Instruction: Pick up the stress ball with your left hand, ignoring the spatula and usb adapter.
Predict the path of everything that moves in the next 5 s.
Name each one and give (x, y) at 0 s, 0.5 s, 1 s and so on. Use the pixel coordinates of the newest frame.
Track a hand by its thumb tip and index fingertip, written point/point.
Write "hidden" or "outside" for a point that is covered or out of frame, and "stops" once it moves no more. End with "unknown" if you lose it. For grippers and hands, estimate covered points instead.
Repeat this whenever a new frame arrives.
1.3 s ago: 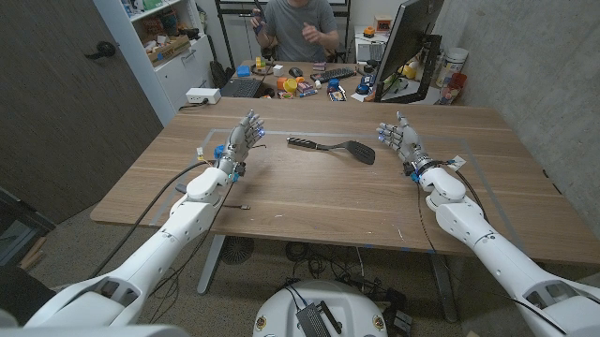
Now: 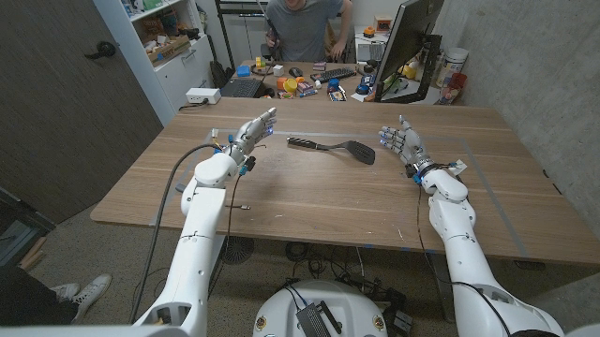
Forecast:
left robot hand: (275, 110)/(275, 119) (277, 112)/(268, 116) (275, 119)/(258, 111) (265, 136)/(244, 117) (253, 150)/(234, 129) (239, 156)/(223, 135) (227, 157)/(212, 137) (218, 154)/(202, 137) (211, 152)/(194, 138) (212, 154)/(198, 138) (216, 158)/(205, 140)
human hand on the left: (273, 36)/(271, 39) (278, 39)/(279, 42) (281, 40)/(282, 44) stops

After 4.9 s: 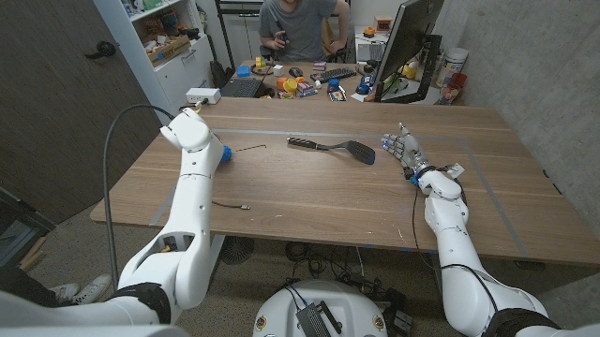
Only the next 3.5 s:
left robot hand: (215, 157)/(203, 139) (220, 159)/(210, 141) (224, 159)/(215, 143) (226, 158)/(217, 146) (228, 158)/(219, 148) (228, 151)/(218, 142) (227, 135)/(217, 125) (227, 122)/(218, 112)
right robot hand: (400, 124)/(384, 135) (403, 123)/(388, 134) (408, 118)/(391, 128) (411, 111)/(394, 122) (413, 110)/(395, 121) (415, 110)/(397, 120) stops
human hand on the right: (332, 45)/(331, 51) (332, 45)/(331, 51) (332, 45)/(331, 51) (332, 45)/(331, 51) (332, 45)/(331, 51) (332, 45)/(331, 51) (322, 44)/(321, 51) (314, 58)/(316, 63)

